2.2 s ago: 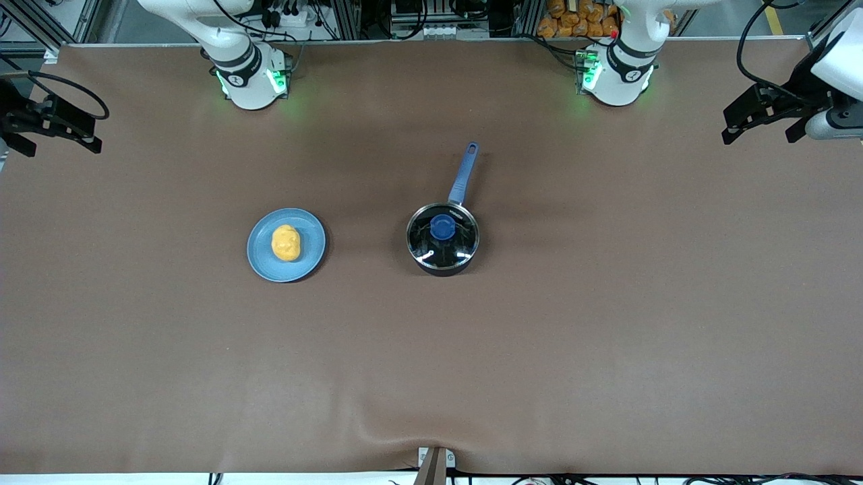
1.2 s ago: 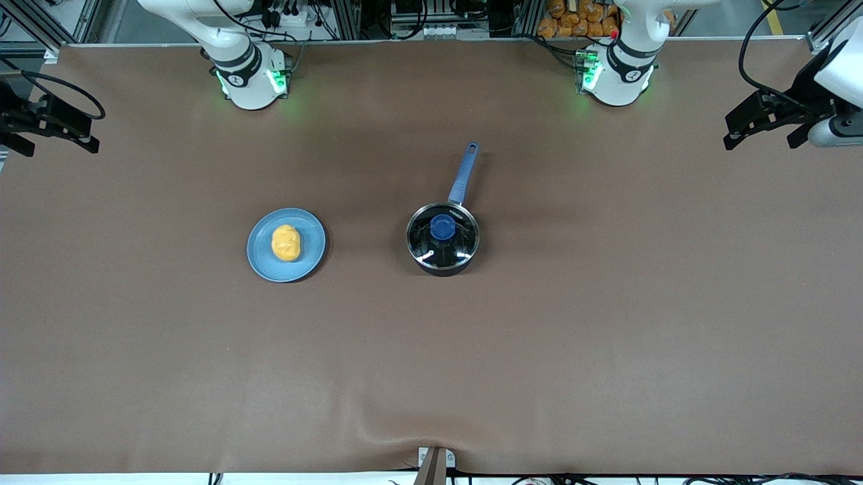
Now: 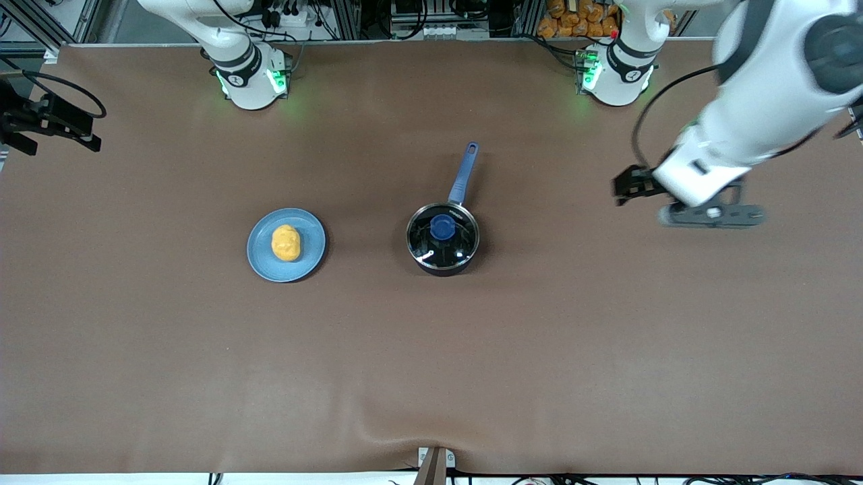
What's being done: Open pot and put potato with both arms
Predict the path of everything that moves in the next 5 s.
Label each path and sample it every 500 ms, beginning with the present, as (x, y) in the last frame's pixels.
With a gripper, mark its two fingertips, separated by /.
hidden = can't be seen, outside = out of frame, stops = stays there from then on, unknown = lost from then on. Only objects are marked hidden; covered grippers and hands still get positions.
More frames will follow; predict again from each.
glass lid with blue knob: (442, 236) (442, 236) (442, 236) (442, 236) (442, 236) (442, 236) (442, 236) (442, 236) (445, 236) (487, 249) (564, 265)
robot's left gripper: (622, 201)/(673, 203) (500, 208)/(544, 204) (452, 201)/(494, 199) (426, 208)/(464, 208) (419, 217)/(456, 219) (423, 221)/(456, 223) (427, 224)/(456, 226) (429, 225)/(453, 227) (429, 226)/(453, 227) (468, 234)/(495, 232) (554, 259)/(582, 256)

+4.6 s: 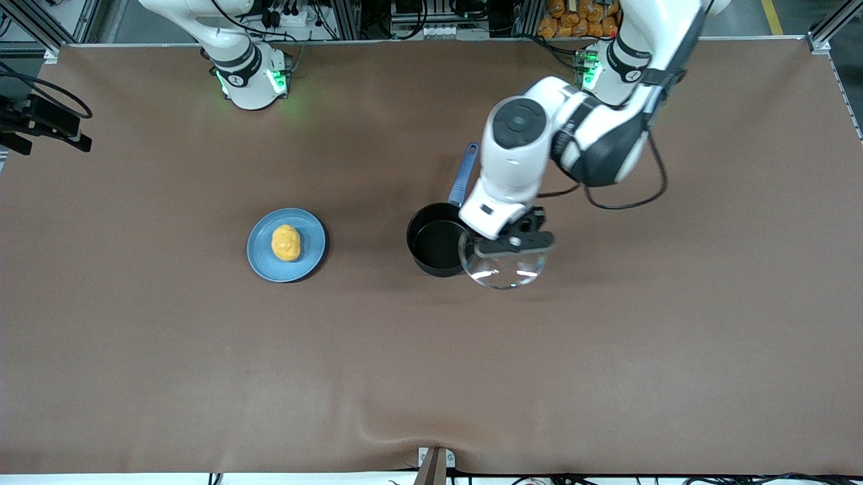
glass lid with blue knob: (503, 255) (584, 269) (636, 280) (641, 280) stops
yellow potato: (286, 243) (286, 243) (286, 243) (286, 243) (286, 243) (286, 243) (286, 243) (303, 242) (343, 241) (383, 240) (428, 240)
robot's left gripper: (487, 241)/(515, 238) (578, 265)/(606, 261) (629, 276)/(655, 272) (634, 274)/(657, 272) (639, 270)/(661, 267) (641, 280)/(676, 276) (698, 285)/(745, 278) (719, 253)/(770, 245) (726, 222)/(781, 217) (745, 194)/(803, 191) (747, 178)/(804, 176)
robot's right gripper: (32, 149)/(88, 146) (47, 173)/(100, 170) (121, 217)/(168, 211) (189, 248)/(231, 242) (244, 255)/(281, 249) (257, 249)/(292, 243) (265, 248)/(299, 242) (271, 247)/(297, 242) (283, 249)/(308, 244) (361, 237)/(390, 236) (416, 236)/(443, 237)

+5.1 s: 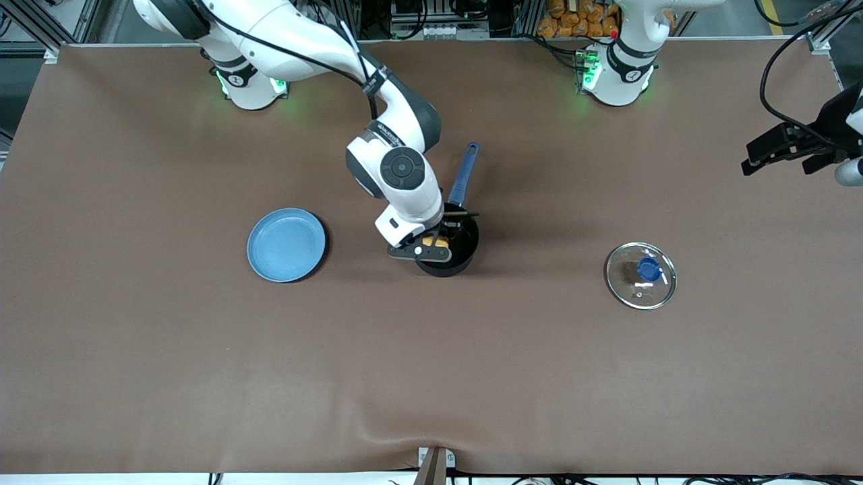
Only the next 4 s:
robot's left gripper: (746, 171)/(802, 169) (742, 170)/(797, 169) (743, 170)/(798, 168) (743, 170)/(799, 168) (744, 170)/(800, 168) (745, 170)/(801, 169) (737, 168)/(793, 167) (733, 156)/(792, 156) (733, 149)/(792, 149)
robot's right gripper: (421, 238)/(448, 239) (428, 239)/(453, 241) (429, 241)/(458, 244) (427, 238)/(463, 243) (386, 260)/(427, 271) (285, 265)/(327, 283) (182, 248)/(230, 256) (101, 190)/(161, 191) (55, 171)/(114, 167)

